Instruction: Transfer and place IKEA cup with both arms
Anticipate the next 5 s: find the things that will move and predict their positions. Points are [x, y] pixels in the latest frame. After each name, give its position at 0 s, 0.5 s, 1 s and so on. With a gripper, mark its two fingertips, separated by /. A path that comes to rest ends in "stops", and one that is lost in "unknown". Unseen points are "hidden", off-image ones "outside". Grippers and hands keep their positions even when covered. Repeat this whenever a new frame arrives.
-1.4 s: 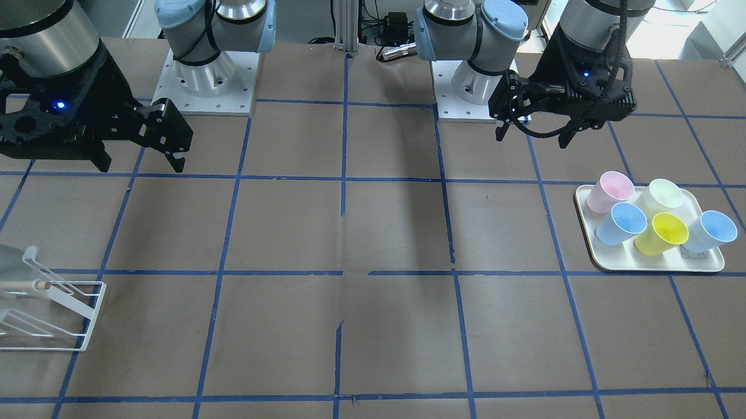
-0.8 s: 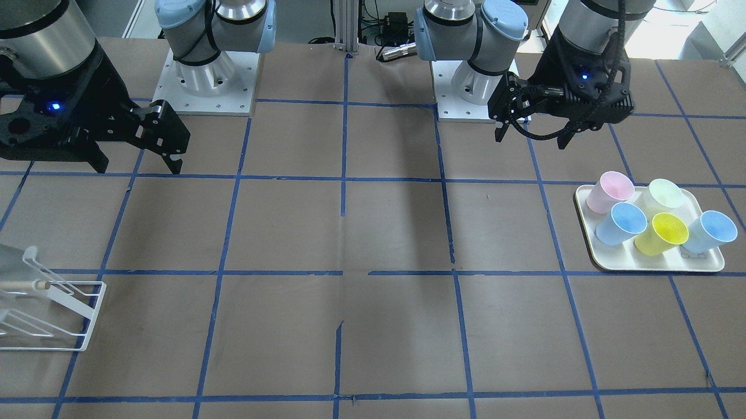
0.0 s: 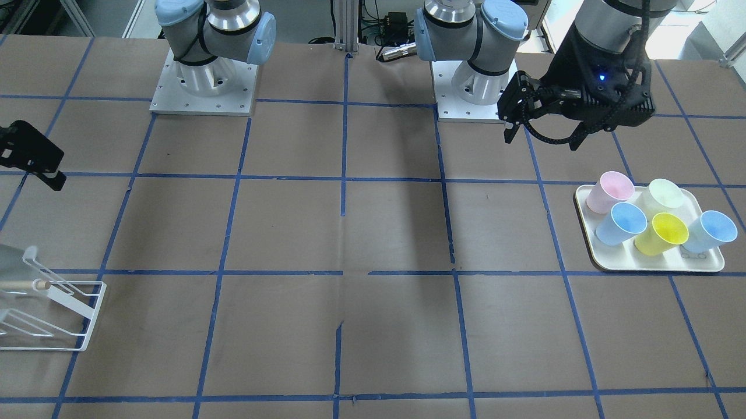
robot's right gripper: [60, 185]/outside [5, 210]/outside outside outside [2, 240]/outside [5, 246]/outside [6, 251]/outside [9, 252]/outside [16, 252]/outside [18, 255]/outside [20, 257]/outside

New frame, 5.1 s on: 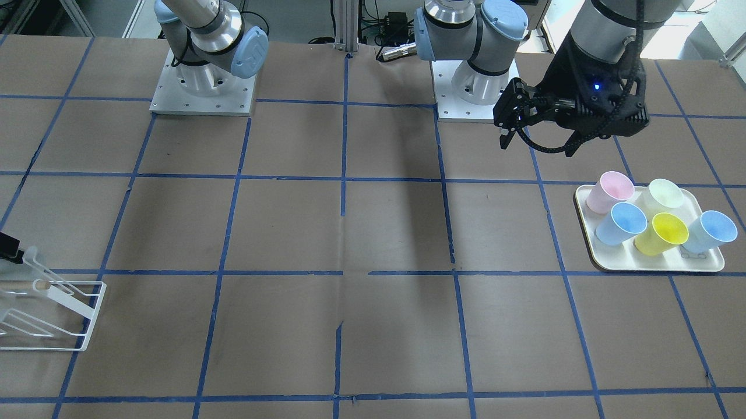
light grey plastic cup: [9, 263] [8, 262] [7, 261] [9, 249] [15, 225] [21, 201] [79, 175] [156, 149] [220, 128] [272, 111] [314, 96]
robot's left gripper: [564, 153]/[505, 146] [564, 153]/[505, 146] [564, 152]/[505, 146] [564, 152]/[505, 145] [564, 152]/[505, 145] [564, 151]/[505, 144] [540, 148]/[485, 136] [501, 162]/[467, 140] [446, 170]/[437, 141] [387, 154]/[392, 116] [365, 144]/[373, 103]
robot's right gripper: [21, 258]/outside [20, 259]/outside [14, 258]/outside [4, 245]/outside outside outside [69, 164]/[42, 177] [154, 134]/[134, 156] [229, 99]/[215, 129] [285, 86]/[274, 119] [310, 71]/[299, 107]

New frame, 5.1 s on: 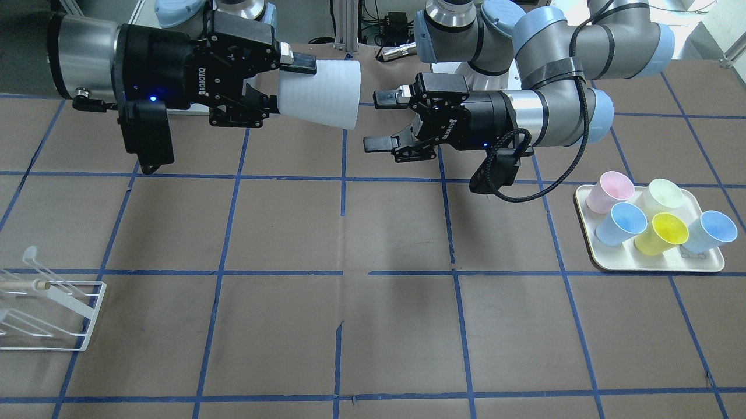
light grey plastic cup: [319, 93] [329, 89] [338, 86] [339, 80] [338, 75] [339, 76] [381, 113] [439, 162] [505, 179] [579, 166] [653, 153]
robot's left gripper: [362, 142]/[371, 100] [345, 135]/[355, 93] [339, 119]/[345, 87] [336, 106]/[339, 90] [337, 96]/[337, 94] [338, 96]/[338, 94] [368, 127]/[368, 125] [443, 182]/[442, 181] [516, 192]/[514, 192] [597, 175]/[595, 175] [673, 154]/[671, 154]
robot's right gripper: [317, 67]/[305, 104] [333, 58]/[321, 96] [336, 58]/[324, 96] [336, 59]/[324, 97] [332, 51]/[316, 101] [314, 53]/[298, 105] [242, 75]/[214, 116] [172, 114]/[121, 126] [177, 145]/[115, 141] [200, 155]/[142, 149] [201, 156]/[141, 152]

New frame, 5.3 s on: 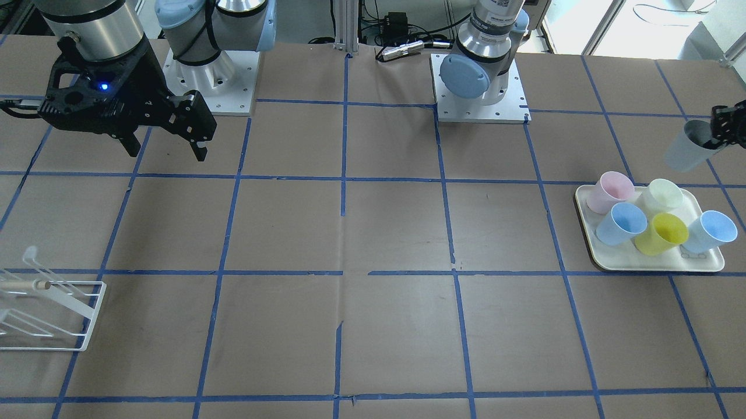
light grey plastic cup: [692, 145] [708, 170] [722, 193] [709, 197] [699, 199] [695, 198] stops
robot's left gripper: [706, 151]/[705, 150] [742, 170]/[741, 169] [737, 201]/[736, 200] [723, 208]/[722, 207] [713, 205]/[711, 205] [709, 204]/[708, 203] [698, 204]/[695, 203] [712, 206]/[695, 197] outside/[719, 182] outside/[739, 168] outside/[699, 156]

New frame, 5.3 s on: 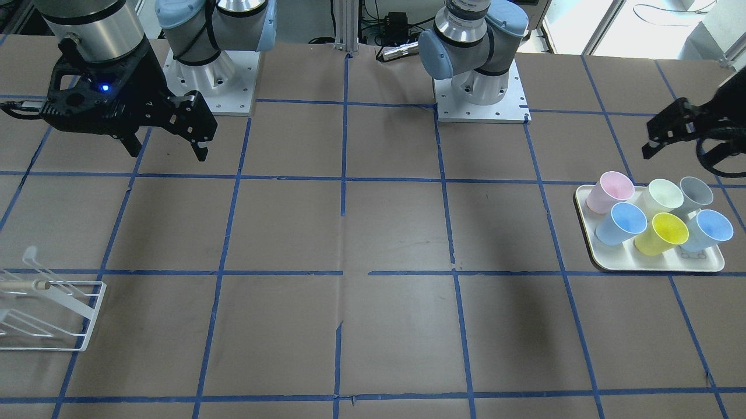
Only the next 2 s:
robot's left gripper: [699, 163]/[644, 155] [589, 155]/[531, 149] [547, 148]/[489, 142] [550, 155]/[491, 151] [556, 154]/[497, 150]

